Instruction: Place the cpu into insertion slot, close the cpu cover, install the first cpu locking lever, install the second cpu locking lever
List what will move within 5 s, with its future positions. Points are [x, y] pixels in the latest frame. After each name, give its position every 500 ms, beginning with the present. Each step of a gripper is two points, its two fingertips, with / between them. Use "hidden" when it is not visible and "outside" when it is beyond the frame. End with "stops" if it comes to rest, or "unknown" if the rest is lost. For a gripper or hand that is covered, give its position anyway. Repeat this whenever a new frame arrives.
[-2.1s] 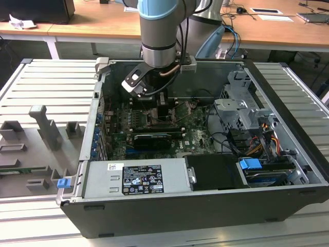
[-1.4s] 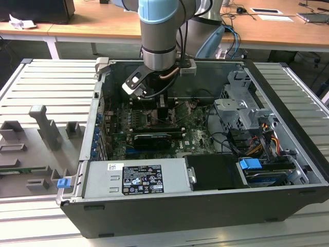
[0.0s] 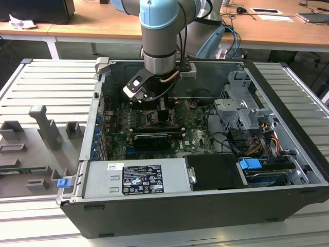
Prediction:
gripper: [162, 126]/[161, 116] [162, 127]/[161, 115] [162, 127]/[161, 114] [163, 125]/[161, 113] [163, 124]/[161, 111] [162, 117]/[162, 117] [162, 117]/[162, 116] [163, 115]/[163, 115] [163, 112]/[163, 112] stops

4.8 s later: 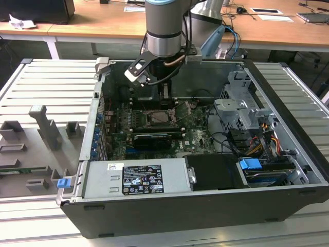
gripper: [164, 111]/[164, 111] [164, 109]/[164, 109] [167, 109]/[167, 109] [169, 109]/[169, 109] [170, 109]/[170, 109] [171, 109]/[171, 109] [172, 109]/[172, 108] [172, 107]/[172, 107] [176, 107]/[176, 107] [181, 107]/[181, 107] [185, 107]/[185, 107]

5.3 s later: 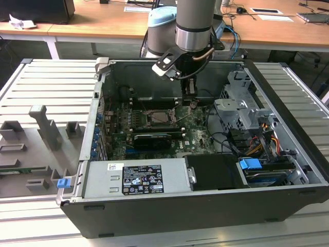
gripper: [186, 107]/[186, 107] [189, 107]/[189, 106] [194, 106]/[194, 106] [196, 107]/[196, 107] [196, 108]/[196, 108] [196, 109]/[196, 109] [194, 109]/[194, 109] [193, 108]/[193, 108] [191, 107]/[191, 107] [188, 107]/[188, 107] [187, 107]/[187, 107]

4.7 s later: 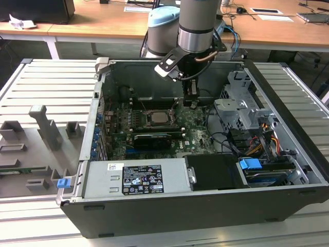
metal CPU cover: [175, 110] [175, 110] [174, 110] [173, 110] [173, 110] [172, 110] [171, 110] [170, 110] [163, 113] [161, 115] [160, 116]
gripper: [187, 107]/[187, 107] [187, 107]/[187, 107] [186, 107]/[186, 107] [185, 107]/[185, 107] [183, 108]/[183, 107] [182, 108]/[182, 107] [180, 108]/[180, 108] [179, 108]/[179, 108] [178, 108]/[177, 108] stops

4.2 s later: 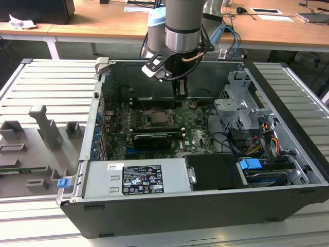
gripper: [177, 108]/[177, 108] [176, 108]/[176, 108] [175, 108]/[174, 108] [173, 110]/[173, 110] [172, 111]/[172, 110] [168, 113]/[168, 113] [164, 114]/[164, 114] [162, 114]/[162, 114] [162, 115]/[162, 115] [159, 115]/[159, 115] [158, 116]/[158, 116]

